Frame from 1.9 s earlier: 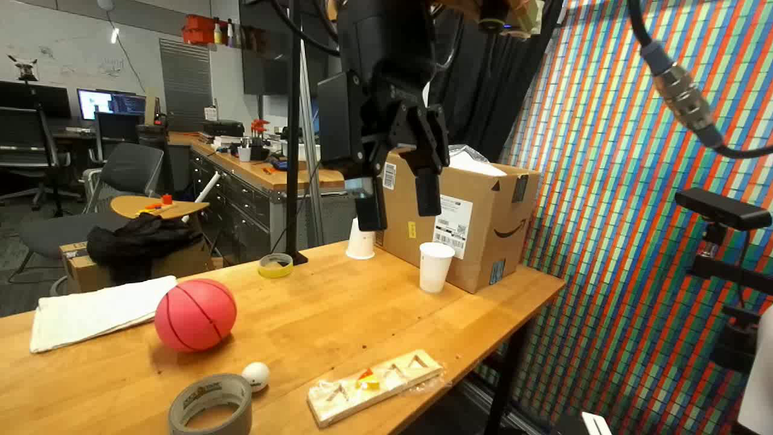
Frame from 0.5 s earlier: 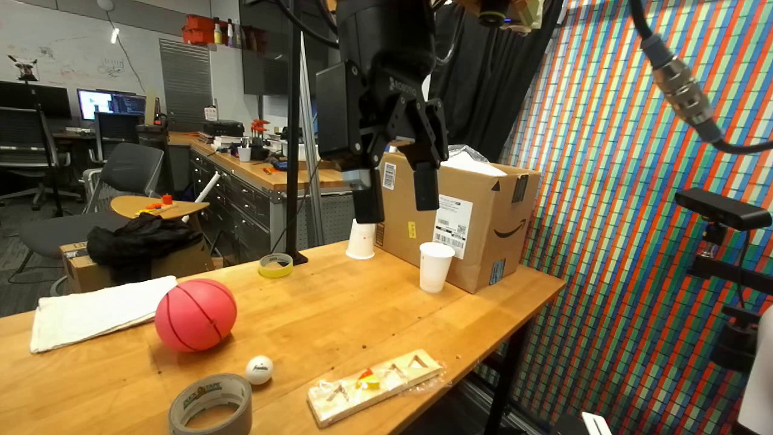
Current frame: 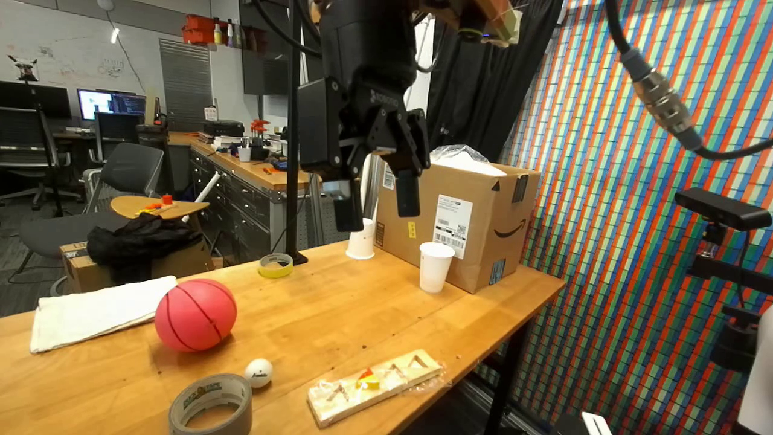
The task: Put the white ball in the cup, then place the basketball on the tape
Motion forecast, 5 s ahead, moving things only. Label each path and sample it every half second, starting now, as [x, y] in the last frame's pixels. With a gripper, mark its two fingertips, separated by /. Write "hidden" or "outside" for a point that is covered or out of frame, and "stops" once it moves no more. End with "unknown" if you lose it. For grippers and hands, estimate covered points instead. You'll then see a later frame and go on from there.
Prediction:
gripper: [409, 215]/[357, 229] [348, 215]/[298, 231] [292, 220]/[252, 240] [269, 226]/[250, 250] [274, 258]/[269, 284] [263, 282]/[264, 311] [260, 309]/[264, 340] [248, 339]/[255, 373] [251, 349]/[257, 383] stops

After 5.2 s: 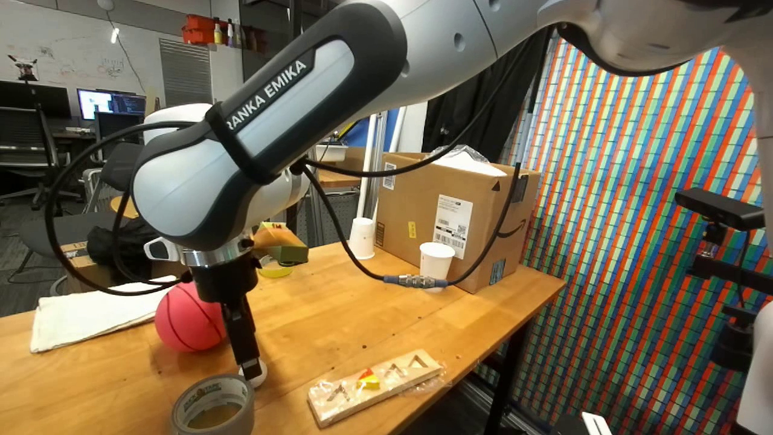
white ping-pong ball: [254, 372] [253, 373] [252, 373] [252, 373] [251, 373] [251, 375] [249, 373] [271, 346] [321, 297] [367, 256] [399, 246]
gripper: [246, 341]/[255, 374] [247, 332]/[260, 363] [252, 333]/[271, 363] [248, 342]/[267, 372] [245, 354]/[266, 385] [250, 368]/[268, 395] [253, 375]/[263, 390] [263, 348]/[272, 362] [324, 294]/[329, 305] [367, 253]/[369, 263] [400, 245]/[399, 256]

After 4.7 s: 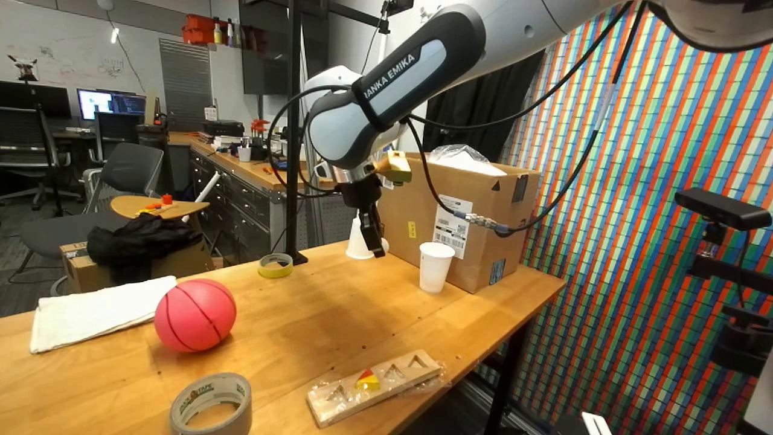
white ping-pong ball: [380, 245] [408, 246] [415, 237] [421, 227] [429, 218] [443, 222] [442, 243] hidden hidden hidden hidden
gripper: [381, 246]/[381, 257] [409, 246]/[407, 256] [432, 236]/[430, 246] [420, 227]/[423, 238] [425, 214]/[433, 224] [441, 216]/[450, 226] [438, 218]/[454, 234] [432, 217]/[450, 238] [400, 239]/[411, 261] [328, 239]/[334, 264] [216, 254]/[216, 296]

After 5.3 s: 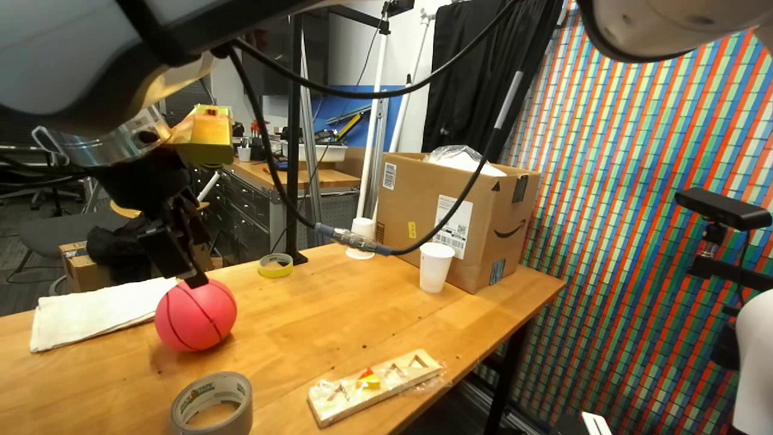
pink mini basketball: [196, 314] [196, 314] [196, 314] [196, 314] [198, 313] [209, 309] [206, 312] [148, 310] [184, 277] [238, 305] [236, 345]
gripper: [204, 241]/[202, 281] [197, 237]/[189, 273] [174, 261]/[162, 298] [188, 269]/[176, 304] [202, 270]/[195, 302] [217, 275]/[215, 293] [226, 291]/[225, 295] [169, 282]/[167, 283] [215, 249]/[214, 250] [261, 279]/[260, 279] [285, 312]/[285, 314]

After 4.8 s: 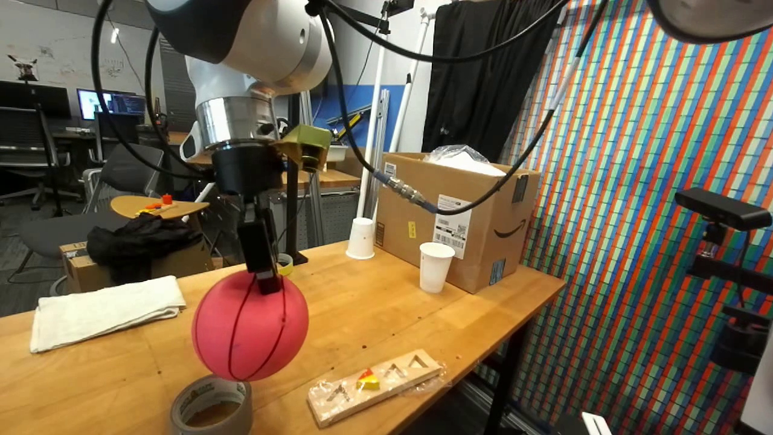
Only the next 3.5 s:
pink mini basketball: [250, 325] [214, 374] [185, 371] [188, 365] [196, 367] [203, 372] [198, 373] [196, 373]
gripper: [275, 294]/[275, 296] [260, 338]/[260, 341] [213, 332]/[213, 335] [217, 320]/[217, 323] [223, 335]/[223, 338] [231, 332]/[231, 338] [231, 311]/[230, 339] [227, 278]/[223, 311]

